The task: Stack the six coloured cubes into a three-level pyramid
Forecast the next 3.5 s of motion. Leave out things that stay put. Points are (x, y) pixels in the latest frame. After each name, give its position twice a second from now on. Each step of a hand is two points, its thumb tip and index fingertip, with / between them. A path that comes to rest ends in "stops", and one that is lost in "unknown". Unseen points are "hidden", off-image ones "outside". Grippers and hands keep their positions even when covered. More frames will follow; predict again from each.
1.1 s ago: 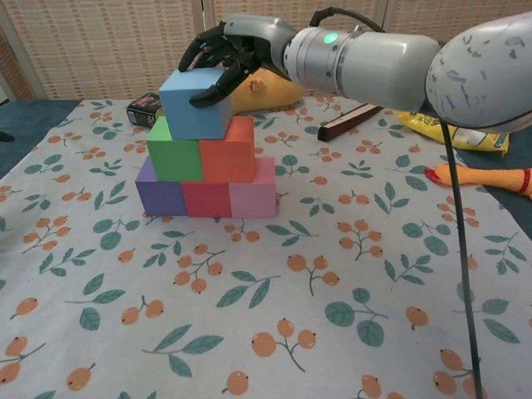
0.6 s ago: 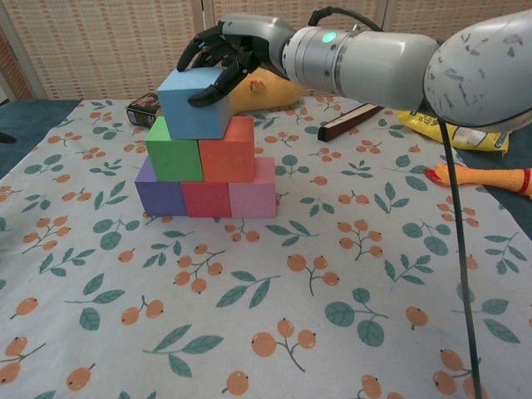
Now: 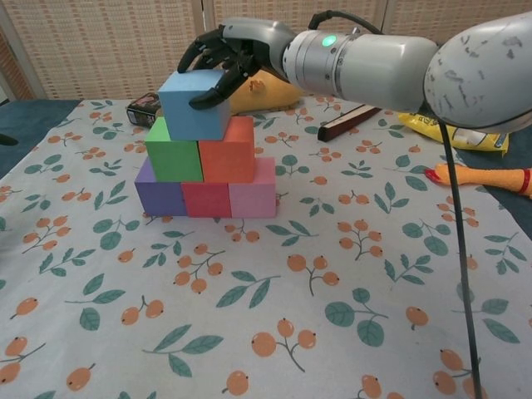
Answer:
right robot hand: (191, 105)/(180, 72) (196, 112)/(183, 53) (195, 109)/(182, 51) (194, 103)/(180, 58) (197, 98)/(181, 42) (222, 78)/(211, 15) (324, 42)/(326, 0) outside

